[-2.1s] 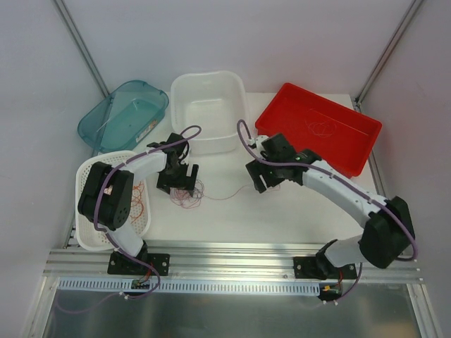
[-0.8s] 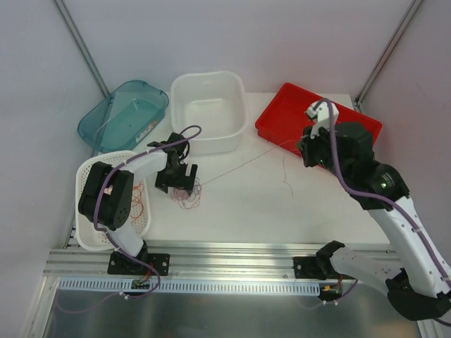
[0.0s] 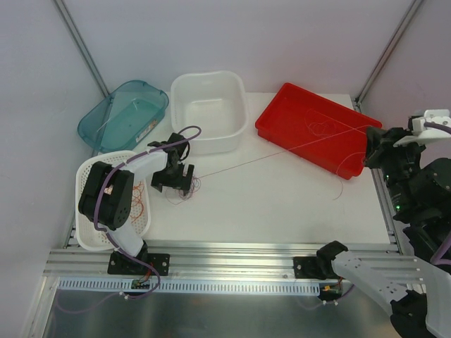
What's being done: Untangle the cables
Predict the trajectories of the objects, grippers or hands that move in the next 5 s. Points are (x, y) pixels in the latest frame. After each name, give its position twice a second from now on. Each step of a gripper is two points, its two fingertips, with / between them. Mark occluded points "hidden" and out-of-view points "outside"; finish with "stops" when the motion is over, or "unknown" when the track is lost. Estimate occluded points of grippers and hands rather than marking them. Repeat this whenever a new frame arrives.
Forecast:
thin pink cable: (275, 161) (271, 173) (257, 187) (263, 189) (263, 189) (263, 189) (265, 187) (273, 181) (292, 172) (299, 176) (297, 185)
thin pink cable: (185, 189) (187, 182) (191, 177) (201, 180) (202, 181) (202, 181) (201, 181) (201, 181) (204, 180) (202, 179) (205, 176)
thin orange cable: (183, 188) (184, 182) (189, 177) (200, 178) (201, 179) (201, 179) (199, 179) (198, 181) (198, 182) (196, 180) (200, 178)
thin dark purple cable: (187, 187) (187, 181) (192, 174) (202, 176) (203, 176) (203, 176) (202, 177) (202, 179) (204, 179) (201, 177) (204, 175)
robot's left gripper: (162, 190)/(184, 194) (173, 188)/(178, 189) (188, 184)/(189, 184) (195, 187)/(197, 187) (196, 187)/(197, 188) (196, 188)/(198, 188) (196, 187)/(198, 187) (188, 191)/(193, 191) (187, 192)/(188, 192) (182, 192)/(183, 191) (188, 188)/(192, 188)
robot's right gripper: (371, 126)/(371, 126) (334, 145)/(335, 145) (268, 187)/(283, 181) (220, 190)/(231, 181) (220, 174)/(232, 169) (219, 169)/(228, 170) (223, 175)/(223, 175) (263, 153)/(263, 153) (307, 139)/(307, 139) (342, 132)/(342, 132) (309, 153)/(309, 153)

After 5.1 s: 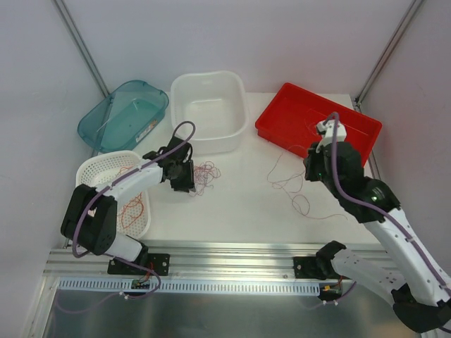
thin pink cable: (297, 187) (291, 200) (293, 200) (292, 199) (291, 198) (291, 195) (297, 169) (311, 151) (313, 160) stops
robot's left gripper: (189, 190)/(194, 189) (186, 193)/(202, 192) (186, 175)/(203, 179) (182, 174)/(200, 179) (179, 177)/(196, 182) stops
robot's right gripper: (306, 160)/(306, 160) (303, 197)/(308, 198) (292, 198)/(315, 203) (296, 201)/(313, 208) (299, 202)/(308, 205) (303, 200)/(303, 200) (317, 143)/(317, 143) (357, 86)/(357, 86) (359, 106)/(365, 110) (322, 129)/(342, 136) (296, 158)/(308, 158)

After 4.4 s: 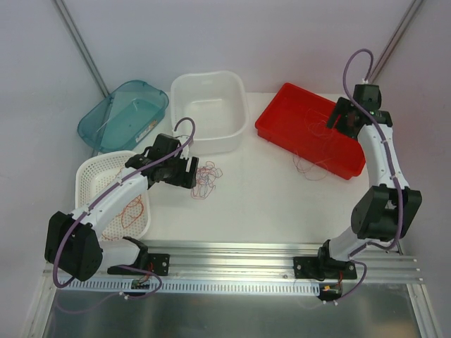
thin pink cable: (315, 159) (315, 159) (315, 159) (321, 143) (332, 124) (331, 143) stops
thin pink cable: (206, 180) (206, 180) (206, 180) (206, 180) (206, 180) (206, 180) (206, 180) (206, 180) (213, 183) (221, 184) (221, 185)
thin orange cable: (203, 180) (203, 180) (203, 180) (203, 180) (203, 180) (203, 180) (203, 180) (203, 180) (209, 182) (217, 184) (217, 185)
thin dark purple cable: (206, 178) (206, 178) (206, 178) (206, 178) (206, 178) (206, 178) (206, 178) (206, 178) (212, 179) (219, 180) (219, 181)
robot's left gripper: (178, 179)/(195, 183) (177, 179)/(195, 183) (176, 178)/(194, 183) (175, 178)/(193, 182) (175, 178)/(193, 182) (175, 178)/(193, 182) (178, 181)/(196, 184) (191, 180)/(204, 180) (211, 183)/(211, 183) (217, 182)/(218, 182) (219, 182)/(219, 182)
robot's right gripper: (331, 127)/(349, 135) (297, 157)/(310, 157) (298, 165)/(299, 165) (314, 125)/(314, 125) (347, 89)/(347, 89) (336, 116)/(359, 122) (300, 143)/(326, 145) (274, 176)/(297, 174) (254, 199)/(274, 196) (237, 199)/(250, 198) (228, 192)/(237, 193)

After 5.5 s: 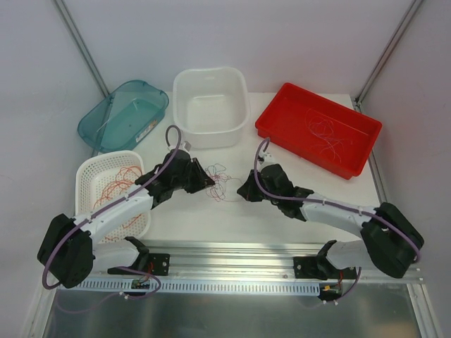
thin pink cable: (220, 183) (261, 186) (324, 195) (310, 178) (316, 162) (313, 117) (318, 104) (303, 119) stops
thin orange cable: (214, 183) (203, 185) (189, 188) (191, 191) (198, 192) stops
thin dark purple cable: (216, 180) (206, 180) (195, 183) (197, 184) (202, 186) stops
robot's left gripper: (211, 184)/(214, 182) (197, 187)/(198, 186) (187, 191)/(188, 191) (190, 194)/(193, 193) (182, 195)/(201, 192) (164, 174)/(188, 176) (160, 178)/(184, 180) (163, 180)/(187, 182) (174, 188)/(194, 188) (185, 192)/(200, 189) (182, 197)/(198, 193)
robot's right gripper: (238, 191)/(238, 191) (276, 180)/(276, 180) (324, 163)/(324, 163) (345, 159)/(345, 159) (326, 134)/(326, 134) (353, 79)/(353, 79) (332, 80)/(332, 80) (311, 110)/(333, 115) (263, 163)/(283, 162) (236, 185)/(254, 180) (205, 187)/(217, 183)

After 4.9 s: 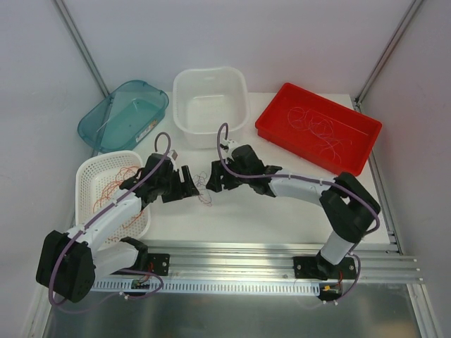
thin orange cable: (195, 191) (199, 190) (210, 187) (211, 188) (215, 189) (220, 189) (223, 191) (221, 192) (211, 186) (186, 166) (165, 159)
thin dark purple cable: (202, 187) (206, 186) (219, 185) (220, 186) (223, 188) (228, 189) (230, 190) (231, 192) (239, 188) (259, 174) (262, 169)
robot's left gripper: (182, 196)/(198, 192) (181, 198)/(197, 194) (181, 199)/(197, 194) (196, 198)/(207, 191) (205, 191)/(206, 190) (202, 190)/(204, 189) (207, 192)/(218, 181) (218, 193)/(219, 192) (194, 186)/(195, 185) (168, 166)/(169, 166) (127, 154)/(128, 154)
robot's right gripper: (207, 186)/(220, 182) (208, 189)/(209, 189) (226, 192)/(226, 192) (226, 193)/(226, 193) (227, 194)/(227, 194) (234, 195)/(234, 195) (236, 197)/(236, 197) (235, 198)/(235, 198) (266, 188)/(266, 188) (319, 168)/(319, 168) (338, 173)/(338, 173)

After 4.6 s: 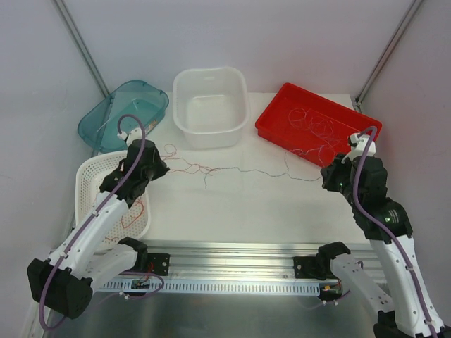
thin orange cable: (182, 163) (162, 157) (149, 153) (144, 147) (143, 124) (130, 106) (130, 106) (118, 121) (117, 126) (116, 132) (116, 132)
thin dark purple cable: (263, 172) (263, 168) (279, 166) (278, 182) (257, 197) (250, 194) (247, 197) (247, 200) (248, 198) (257, 181) (255, 173)
robot's left gripper: (164, 164)/(164, 164) (123, 152)/(124, 152) (88, 148)/(89, 147) (101, 128)/(102, 127) (109, 111)/(109, 110) (95, 99)/(95, 98) (93, 116)/(93, 115) (105, 136)/(104, 132) (103, 139)/(103, 117) (100, 130)/(110, 106) (174, 153)/(196, 150)
robot's right gripper: (324, 169)/(324, 169) (338, 173)/(338, 173) (345, 178)/(345, 178) (322, 178)/(322, 178) (297, 188)/(297, 188) (292, 191)/(292, 191) (291, 193)/(291, 193) (291, 193)/(291, 193) (292, 193)/(292, 193) (302, 169)/(302, 169) (297, 169)/(297, 169)

